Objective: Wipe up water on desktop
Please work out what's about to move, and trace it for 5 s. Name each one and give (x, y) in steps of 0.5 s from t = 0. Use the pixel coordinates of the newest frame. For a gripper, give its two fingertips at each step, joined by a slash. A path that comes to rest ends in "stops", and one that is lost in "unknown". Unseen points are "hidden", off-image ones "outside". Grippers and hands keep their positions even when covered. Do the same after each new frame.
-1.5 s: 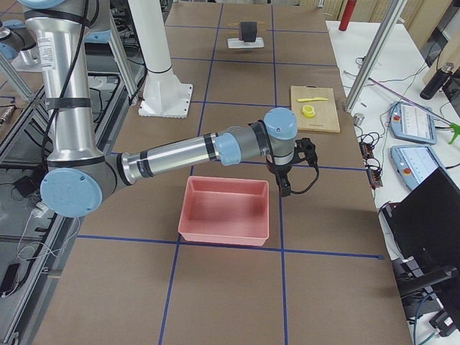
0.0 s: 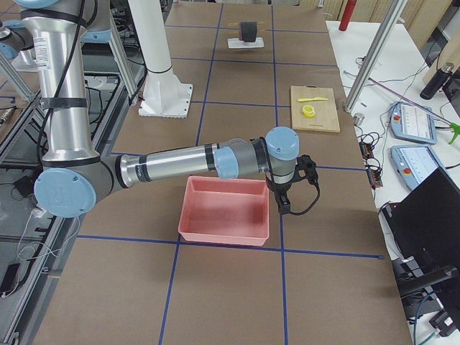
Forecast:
robot's left gripper: (266, 3)/(266, 7) (264, 6)/(264, 10) (261, 10)/(261, 13) (255, 17)/(257, 20) (252, 23)/(255, 27) (249, 26)/(252, 30) (246, 26)/(248, 29) (242, 25)/(244, 27) (240, 25)/(240, 25) (239, 20)/(239, 20) (254, 20)/(254, 20)
robot's right gripper: (274, 186)/(281, 209) (271, 180)/(279, 203) (265, 174)/(271, 198) (259, 170)/(263, 194) (258, 169)/(262, 193) (258, 170)/(262, 194) (259, 170)/(263, 194) (259, 170)/(263, 194) (258, 170)/(262, 194) (259, 169)/(263, 193) (262, 162)/(266, 186)

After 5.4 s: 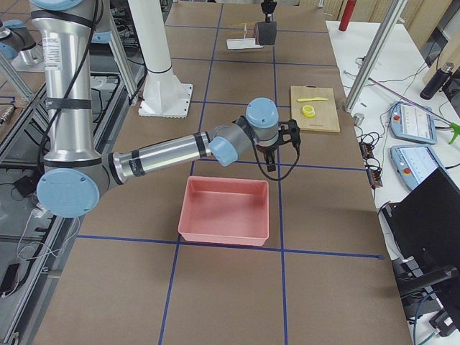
dark gray cloth: (266, 33) (266, 54) (267, 75) (265, 80) (263, 81) (261, 82) (254, 84) (240, 86) (235, 100) (235, 123) (237, 136)
robot's left gripper: (267, 27)/(267, 27) (272, 50)/(272, 50) (266, 69)/(266, 69) (262, 72)/(262, 72) (260, 73)/(260, 73) (260, 72)/(260, 72) (261, 64)/(266, 64) (270, 35)/(280, 31) (276, 19)/(283, 19) (278, 15)/(282, 16) (280, 9)/(283, 12)
robot's right gripper: (268, 141)/(272, 162) (261, 102)/(268, 119) (250, 78)/(259, 92) (246, 79)/(255, 90) (248, 80)/(256, 88) (252, 83)/(253, 83) (249, 83)/(250, 84) (236, 82)/(236, 82) (225, 85)/(225, 86) (228, 108)/(227, 108) (230, 141)/(229, 142)

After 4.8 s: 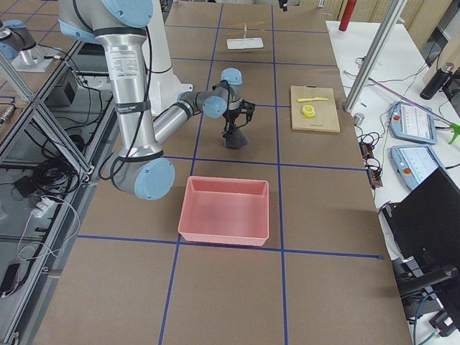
dark gray cloth: (236, 139) (239, 130) (242, 121) (244, 131) (244, 148) (246, 146) (248, 145) (250, 156) (244, 172) (232, 190) (229, 203)
robot's left gripper: (280, 11)/(283, 14) (280, 5)/(282, 10) (279, 1)/(279, 7) outside/(279, 4) outside/(277, 3) stops
robot's right gripper: (230, 133)/(229, 134) (231, 132)/(231, 133) (237, 104)/(236, 104) (239, 131)/(239, 132) (238, 134)/(238, 135) (237, 110)/(237, 110) (243, 140)/(243, 141) (250, 146)/(249, 147) (232, 170)/(232, 171) (222, 186)/(222, 188) (223, 184)/(221, 199)

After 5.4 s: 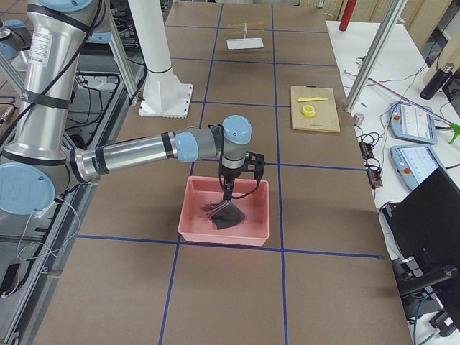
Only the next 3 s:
robot's left gripper: outside/(278, 1) outside/(279, 1) outside/(279, 4) outside/(274, 5) outside/(270, 4) outside/(267, 0) outside
robot's right gripper: (228, 177)/(226, 198) (248, 175)/(248, 196) (262, 190)/(262, 212) (264, 191)/(266, 213) (265, 187)/(267, 209) (267, 188)/(270, 210) (264, 171)/(268, 193)

